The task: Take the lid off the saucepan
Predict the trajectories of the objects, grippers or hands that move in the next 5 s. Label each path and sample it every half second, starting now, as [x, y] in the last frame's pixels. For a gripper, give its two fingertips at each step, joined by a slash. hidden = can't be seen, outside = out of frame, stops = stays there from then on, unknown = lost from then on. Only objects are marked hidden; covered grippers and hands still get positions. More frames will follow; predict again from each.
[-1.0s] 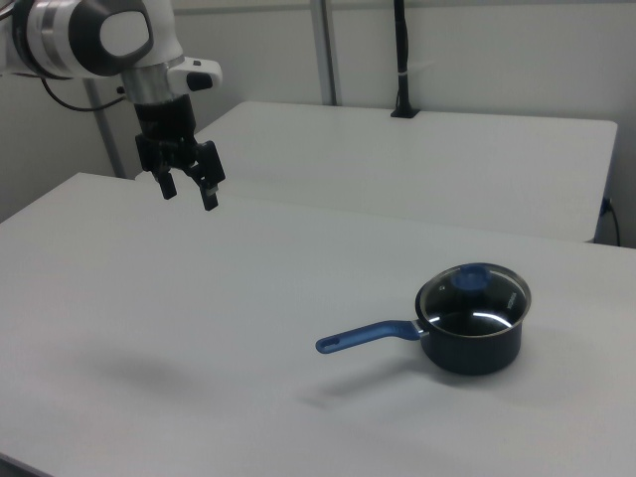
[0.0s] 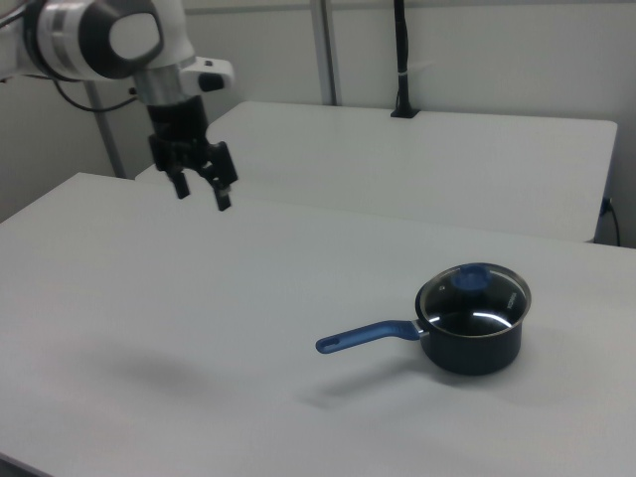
glass lid with blue knob: [474, 299] [474, 299] [475, 299] [477, 299] [478, 299] [477, 300] [473, 297] [466, 289] [459, 280] [393, 287] [308, 298]
robot gripper: [184, 196]/[225, 208] [290, 205]/[329, 225] [355, 227]/[393, 245] [407, 252]/[445, 266] [459, 276]/[497, 287] [456, 271]/[493, 284] [451, 266]/[486, 280] [447, 263]/[477, 275] [444, 259]/[467, 271] [379, 268]/[402, 278] [296, 280]/[319, 287]

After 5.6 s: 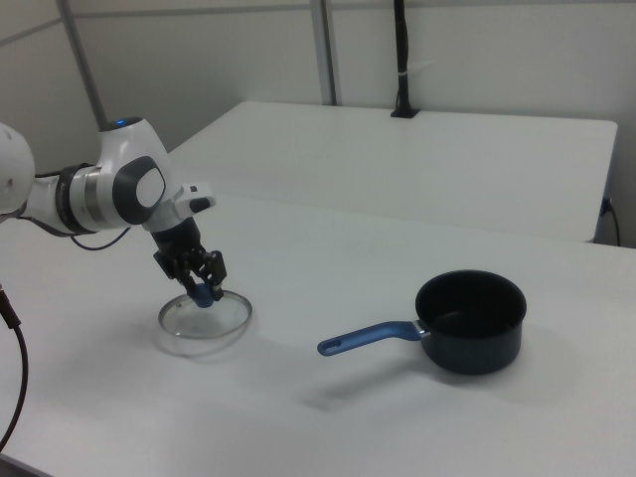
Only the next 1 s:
glass lid with blue knob: [206, 312] [204, 322] [203, 326]
robot gripper: [194, 294]/[218, 299] [180, 277]/[213, 281] [167, 239]/[205, 247]

